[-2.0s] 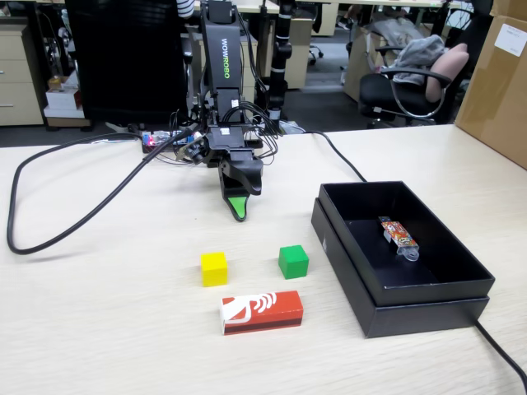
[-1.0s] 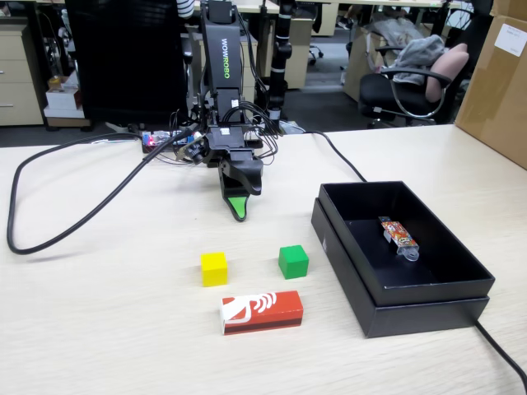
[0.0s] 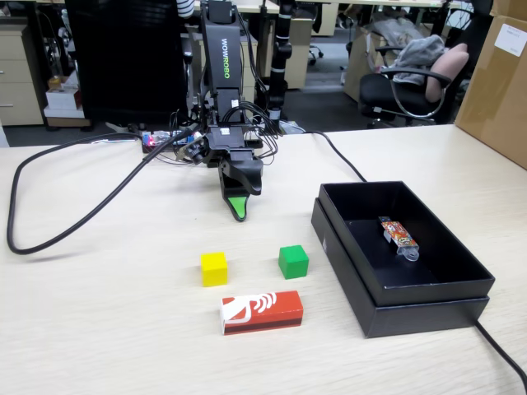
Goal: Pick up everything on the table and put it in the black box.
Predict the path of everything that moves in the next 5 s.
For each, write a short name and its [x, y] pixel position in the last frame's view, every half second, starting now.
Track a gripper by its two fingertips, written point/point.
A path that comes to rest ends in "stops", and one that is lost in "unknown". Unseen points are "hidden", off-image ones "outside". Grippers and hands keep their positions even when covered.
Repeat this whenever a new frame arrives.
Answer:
green cube: [293, 262] [293, 262] [293, 262] [293, 262] [293, 262] [293, 262] [292, 260] [291, 257] [304, 234] [340, 180] [352, 186]
black robot gripper: [240, 219]/[255, 193] [243, 219]/[259, 201] [243, 201]/[261, 198] [258, 176]/[279, 188] [275, 196]/[299, 216] [281, 227]/[307, 257] [284, 241]/[304, 268] [285, 250]/[299, 271] [299, 234]/[312, 250] [332, 181]/[353, 191] [342, 188]/[363, 197]

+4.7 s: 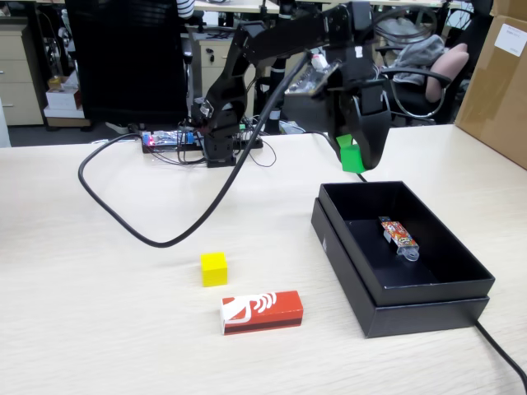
green cube: [354, 158] [348, 190] [341, 206] [338, 221] stops
yellow cube: [214, 269] [214, 269] [214, 269] [214, 269] [214, 269] [214, 269] [214, 269] [214, 269] [230, 251] [304, 191] [331, 198]
black robot gripper: [346, 160]/[369, 167] [339, 191]/[359, 201] [334, 196]/[356, 207] [318, 203]/[341, 216] [277, 220]/[293, 235] [236, 237]/[246, 253] [218, 255]/[223, 277] [215, 264]/[219, 291] [230, 250]/[236, 268] [298, 192]/[318, 204] [323, 199]/[344, 211]

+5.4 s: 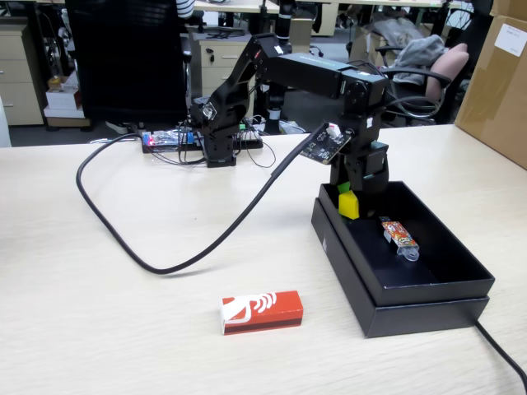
yellow cube: [352, 204] [365, 236] [368, 241] stops
small red and white carton: [261, 312] [261, 312] [261, 312] [261, 312] [261, 312] [261, 310] [268, 287] [309, 210] [353, 172] [366, 195] [362, 208]
black robot gripper: [343, 205]/[365, 216] [341, 203]/[373, 210] [289, 207]/[310, 215] [265, 251]/[282, 268] [256, 287]/[267, 310] [254, 302]/[262, 326] [261, 286]/[268, 304] [295, 207]/[311, 222] [338, 171]/[360, 182] [352, 194]/[375, 206] [348, 208]/[369, 221]

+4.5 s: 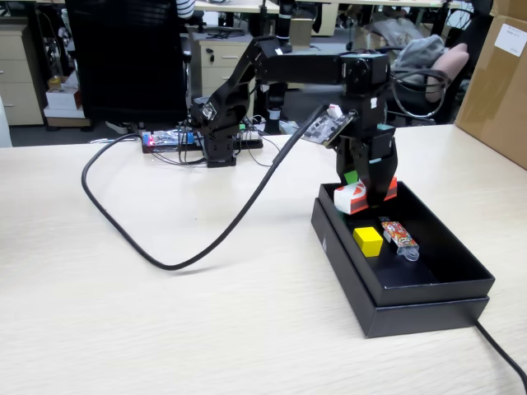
small red and white carton: [366, 195] [362, 208] [362, 219] stops
black robot gripper: [352, 194]/[375, 206] [348, 208]/[369, 221] [361, 184]/[406, 185] [298, 206]/[329, 211] [251, 218]/[273, 225] [245, 215]/[265, 213] [241, 214]/[259, 204] [238, 214]/[255, 198] [237, 214]/[253, 194] stops

